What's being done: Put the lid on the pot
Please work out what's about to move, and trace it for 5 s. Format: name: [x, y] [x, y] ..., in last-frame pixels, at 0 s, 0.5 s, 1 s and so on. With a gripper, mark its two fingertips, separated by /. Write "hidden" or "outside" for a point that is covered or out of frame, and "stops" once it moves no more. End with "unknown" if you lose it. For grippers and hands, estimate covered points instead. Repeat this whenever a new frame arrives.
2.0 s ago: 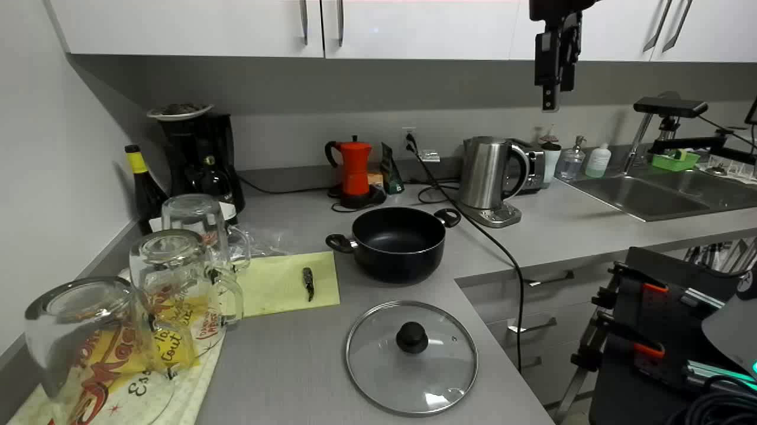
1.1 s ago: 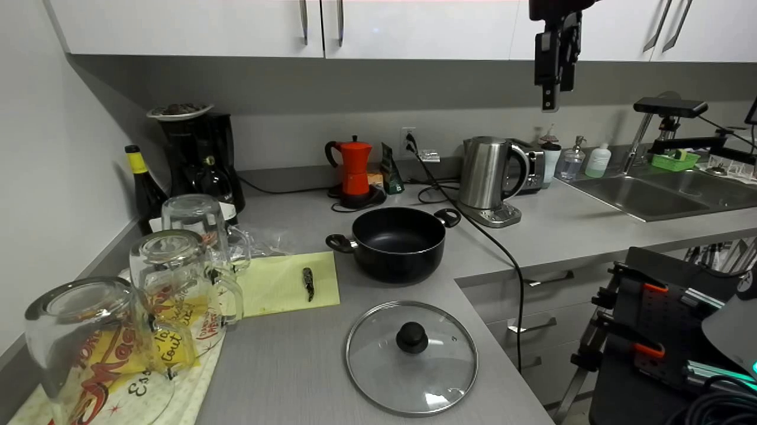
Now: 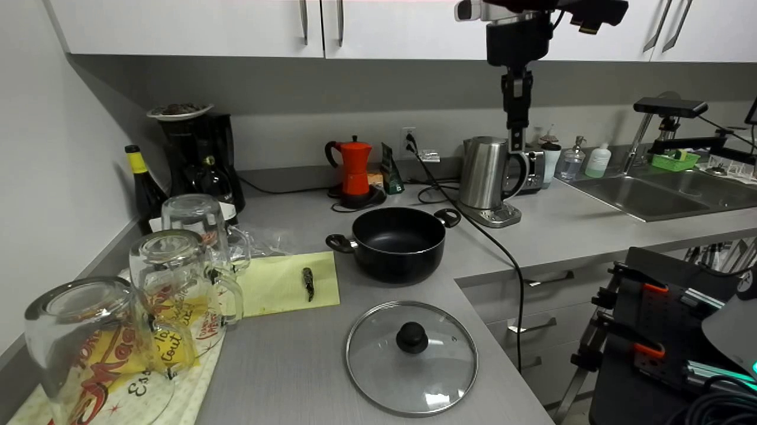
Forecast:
gripper: [513, 127]/[514, 150] [478, 158]/[494, 191] [431, 198]/[453, 234] [404, 248]/[427, 280] [410, 294]/[436, 326] [409, 321]/[436, 355] [411, 322]/[434, 354] [410, 320]/[433, 352] [414, 326]/[430, 350] [416, 330]/[427, 347] [418, 325]/[429, 343]

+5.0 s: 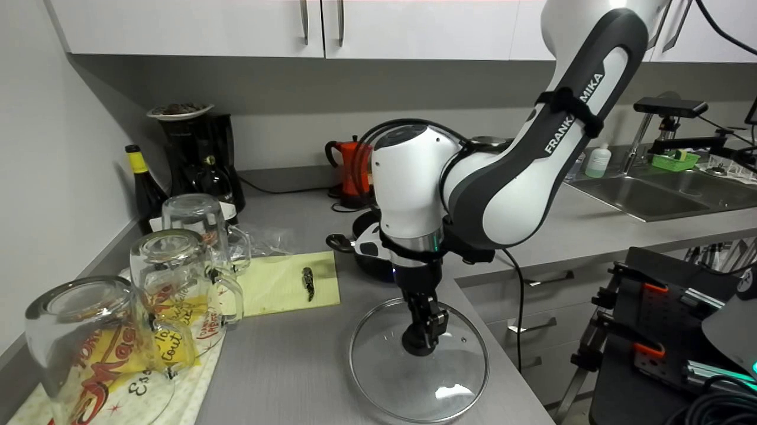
glass lid with black knob: [419, 359] [416, 330] [418, 288] [416, 258] [415, 229] [413, 201] [403, 209] [394, 216] [390, 221] stops
gripper: [418, 325]/[429, 343] [418, 297]/[429, 315] [421, 260]/[427, 275] [426, 223]/[428, 235] [428, 195]/[428, 203] [420, 181]/[419, 188] [403, 185]/[402, 191] [397, 195]/[395, 201] [396, 204]/[395, 210] stops

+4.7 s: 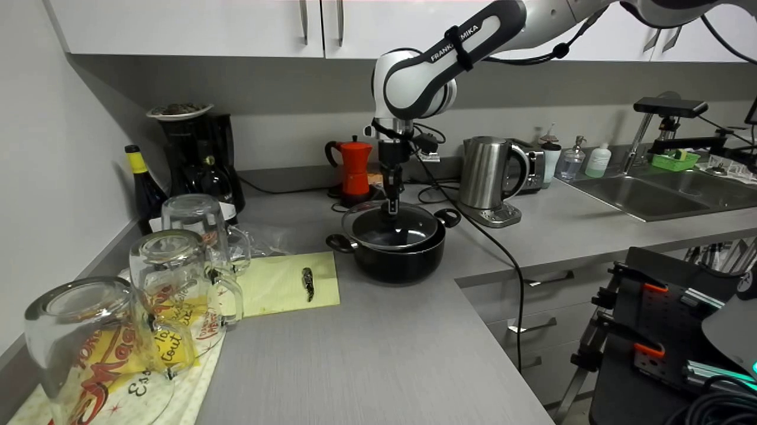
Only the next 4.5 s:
glass lid with black knob: [390, 226] [393, 226] [396, 227] [400, 228] [402, 230] stops
gripper: [396, 207]/[394, 213] [396, 209]/[394, 215] [401, 209]/[399, 214] [407, 210]/[406, 215] [410, 211]/[408, 217] [408, 215]/[407, 221] [408, 216]/[407, 222] [411, 214]/[410, 220] [412, 213]/[410, 220] [413, 193]/[409, 205]

